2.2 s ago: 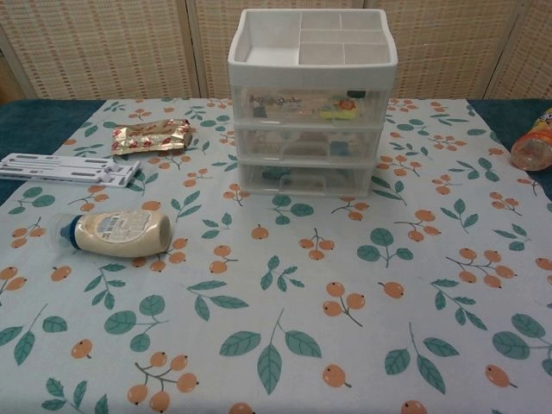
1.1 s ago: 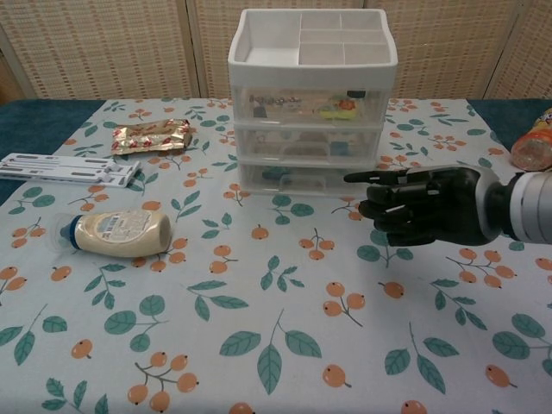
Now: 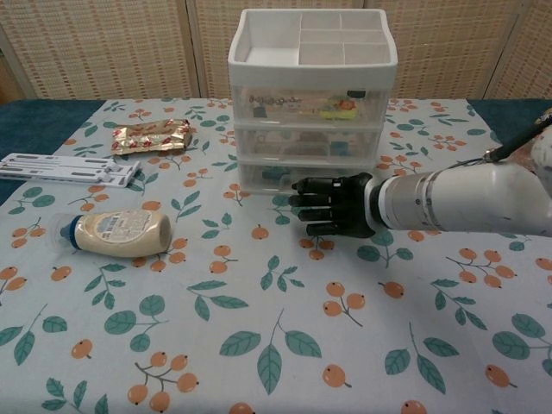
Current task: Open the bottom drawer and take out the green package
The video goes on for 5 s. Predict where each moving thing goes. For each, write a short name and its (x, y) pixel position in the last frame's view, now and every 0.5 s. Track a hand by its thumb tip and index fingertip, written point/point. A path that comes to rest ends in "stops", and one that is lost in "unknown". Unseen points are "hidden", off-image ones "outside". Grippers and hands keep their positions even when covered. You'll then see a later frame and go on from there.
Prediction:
green camouflage package (toy tank): (276, 173) (276, 173) (276, 173) (276, 173) (275, 173) (272, 181) (270, 190) stops
clear plastic drawer: (304, 166) (304, 166) (304, 166) (304, 166) (304, 166) (302, 174) (301, 185) stops
black and silver robot hand: (301, 198)/(293, 186) (297, 197)/(289, 186) (290, 200)/(283, 188) (289, 200)/(282, 188) (290, 199)/(281, 187) (292, 208)/(279, 197) (293, 220)/(278, 210) (299, 223)/(282, 210) (332, 206)/(303, 182) (358, 206)/(324, 179) (358, 215)/(324, 187)

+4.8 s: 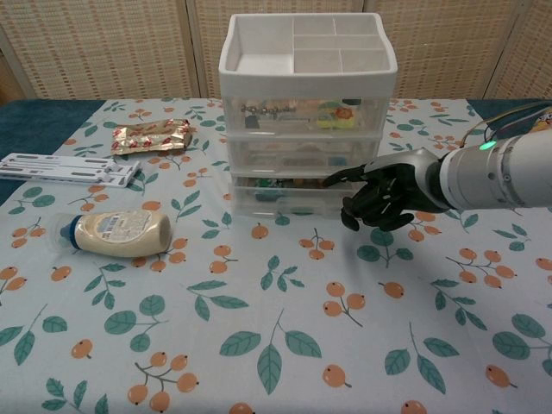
green camouflage package (toy tank): (270, 190) (269, 193) (267, 206) (265, 219) (263, 227) stops
clear plastic drawer: (301, 185) (300, 189) (299, 203) (299, 216) (298, 224) stops
black and silver robot hand: (356, 210)/(323, 184) (361, 223)/(324, 192) (366, 246)/(321, 213) (374, 264)/(320, 229) (384, 268)/(321, 227) (379, 242)/(313, 189) (340, 217)/(280, 155) (315, 205)/(254, 168) (305, 214)/(249, 185) (308, 224)/(260, 199) (300, 232)/(256, 208)

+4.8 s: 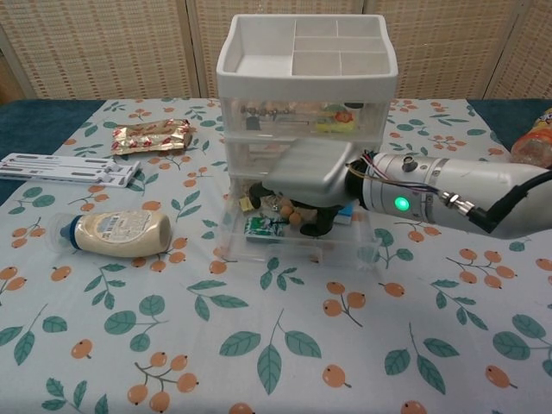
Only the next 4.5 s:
green camouflage package (toy tank): (264, 229) (264, 229) (264, 229) (262, 229) (260, 227) (266, 214) (293, 236) (309, 267) (287, 276) (287, 276)
black and silver robot hand: (303, 230)/(256, 207) (297, 235)/(255, 210) (285, 235)/(250, 215) (281, 234)/(252, 216) (279, 232)/(252, 213) (286, 222)/(257, 200) (317, 244)/(280, 220) (334, 274)/(296, 251) (320, 242)/(258, 210) (457, 154)/(400, 97)

